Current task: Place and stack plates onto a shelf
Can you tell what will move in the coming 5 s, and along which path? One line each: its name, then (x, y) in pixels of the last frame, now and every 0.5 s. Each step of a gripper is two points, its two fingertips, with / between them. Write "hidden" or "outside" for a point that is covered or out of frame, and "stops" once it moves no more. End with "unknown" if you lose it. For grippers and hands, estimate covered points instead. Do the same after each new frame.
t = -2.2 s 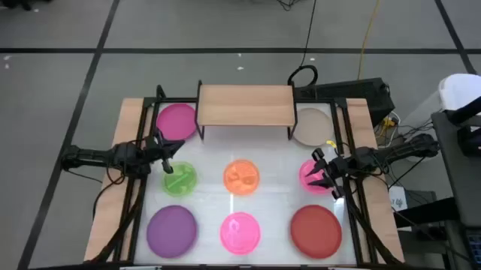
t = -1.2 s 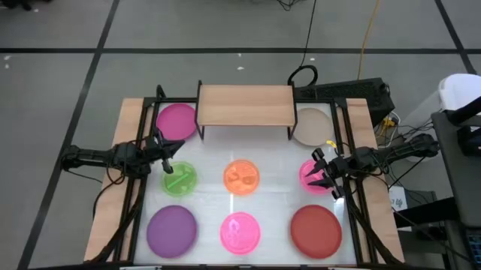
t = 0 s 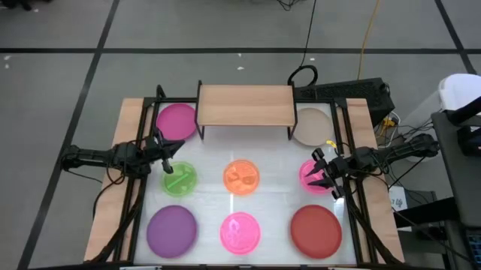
robot's right gripper: (307, 185)/(303, 179) (307, 185)/(303, 179) (307, 185)/(304, 179) (325, 174)/(321, 167) (322, 148)/(320, 142) (311, 135)/(314, 129) (299, 134)/(302, 129) (301, 148)/(304, 141) (303, 145)/(308, 138) (305, 141)/(310, 135) (305, 141)/(309, 135)

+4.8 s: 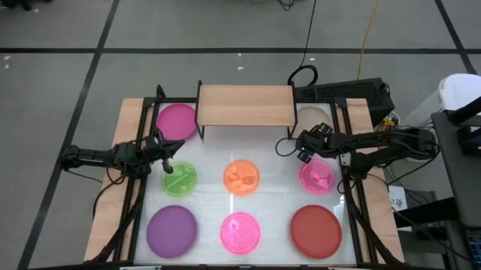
beige plate: (312, 125) (312, 127) (314, 127) (316, 126) (323, 106) (302, 78) (270, 90) (270, 96) (267, 101) stops
robot's right gripper: (305, 142)/(310, 136) (299, 144)/(304, 138) (302, 145)/(307, 139) (304, 139)/(304, 138) (309, 116)/(309, 116) (293, 95)/(293, 95) (262, 108)/(262, 108) (262, 116)/(262, 115) (260, 121)/(261, 120) (259, 121)/(261, 115) (270, 126)/(272, 120)

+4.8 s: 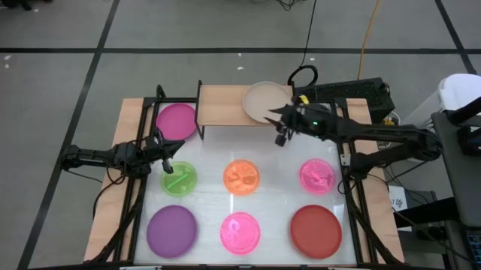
magenta plate: (177, 121) (177, 121) (177, 121) (177, 121) (177, 121) (177, 121) (176, 120) (171, 121) (162, 124) (162, 105) (186, 84)
robot's left gripper: (185, 142)/(185, 142) (185, 142)/(185, 142) (184, 141)/(184, 142) (179, 136)/(179, 136) (180, 132)/(180, 132) (182, 138)/(182, 139) (177, 138)/(180, 141) (175, 138)/(178, 141) (180, 137)/(180, 137) (179, 119)/(179, 120) (203, 100)/(203, 100)
robot's right gripper: (265, 117)/(267, 111) (272, 138)/(274, 131) (273, 139)/(275, 132) (273, 140)/(275, 133) (273, 141)/(274, 134) (272, 142)/(274, 135) (272, 142)/(274, 135) (272, 142)/(274, 135) (272, 142)/(274, 136) (272, 143)/(274, 137) (283, 142)/(284, 135)

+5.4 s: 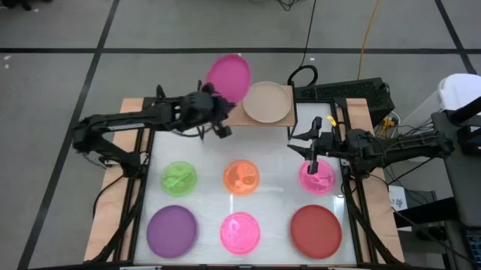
magenta plate: (228, 79) (259, 97) (266, 102) stops
red plate: (316, 231) (316, 231) (316, 231) (316, 231) (316, 231) (316, 231) (315, 231) (313, 230) (312, 229) (308, 231) (284, 215)
robot's left gripper: (236, 105)/(236, 106) (263, 120)/(263, 121) (263, 116)/(263, 118) (260, 107)/(261, 116) (232, 105)/(235, 115) (216, 127)/(218, 137) (216, 131)/(219, 140) stops
robot's right gripper: (288, 144)/(289, 137) (288, 145)/(289, 137) (288, 145)/(289, 138) (288, 145)/(289, 138) (287, 147)/(288, 140) (284, 158)/(285, 150) (289, 189)/(287, 183) (302, 207)/(300, 202) (303, 211)/(302, 206) (299, 207)/(299, 207) (282, 191)/(282, 191)

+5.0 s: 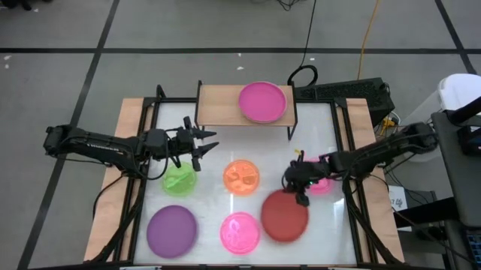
red plate: (284, 215) (256, 155) (256, 105) (259, 94) (258, 99) (260, 104) (260, 106) (260, 105) (263, 103) stops
robot's right gripper: (282, 191)/(282, 191) (260, 139)/(260, 139) (275, 84)/(275, 84) (277, 85)/(277, 85) (277, 86)/(278, 86) (277, 88)/(280, 87) (261, 102)/(263, 97) (238, 112)/(239, 106) (237, 115)/(239, 110) (241, 112)/(243, 107) (242, 115)/(244, 109)

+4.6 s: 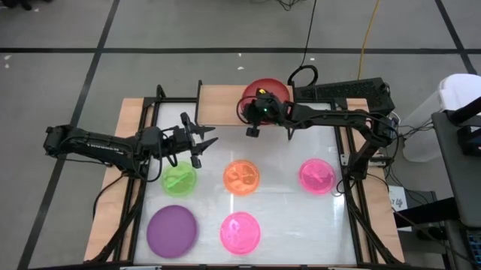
purple plate: (172, 231) (172, 231) (172, 231) (172, 231) (172, 231) (172, 231) (175, 231) (182, 232) (191, 220) (210, 177) (237, 130)
robot's left gripper: (215, 128)/(218, 138) (216, 129)/(218, 139) (216, 141)/(218, 150) (191, 175)/(191, 184) (188, 201)/(186, 210) (190, 204)/(188, 212) (189, 206)/(186, 214) (191, 209)/(191, 210) (194, 200)/(194, 201) (214, 152)/(214, 152) (231, 91)/(231, 91)
robot's right gripper: (242, 113)/(243, 107) (246, 116)/(248, 110) (272, 143)/(272, 136) (277, 147)/(278, 139) (277, 148)/(278, 141) (277, 148)/(278, 141) (277, 148)/(278, 141) (277, 148)/(278, 141) (277, 148)/(278, 141) (275, 151)/(276, 144) (271, 153)/(272, 147)

